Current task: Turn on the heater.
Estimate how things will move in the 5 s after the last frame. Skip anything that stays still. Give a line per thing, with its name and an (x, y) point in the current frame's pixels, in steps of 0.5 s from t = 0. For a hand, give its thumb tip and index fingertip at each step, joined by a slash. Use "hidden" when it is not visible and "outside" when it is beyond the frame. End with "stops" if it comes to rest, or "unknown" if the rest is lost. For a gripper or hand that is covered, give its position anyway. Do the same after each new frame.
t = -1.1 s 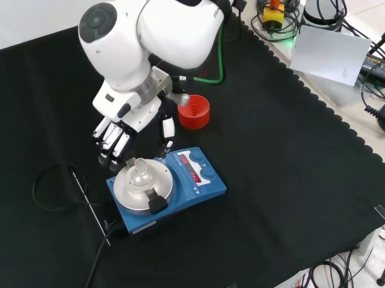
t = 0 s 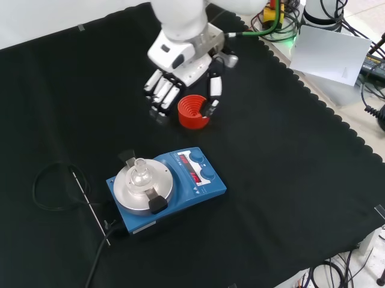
white five-fingered robot hand: (205, 116)/(162, 122) (225, 118)/(182, 125) (232, 125)/(196, 136) (233, 130)/(203, 148) (234, 136)/(204, 157) (236, 140)/(205, 163) (237, 142)/(206, 166) (237, 144)/(207, 169) stops

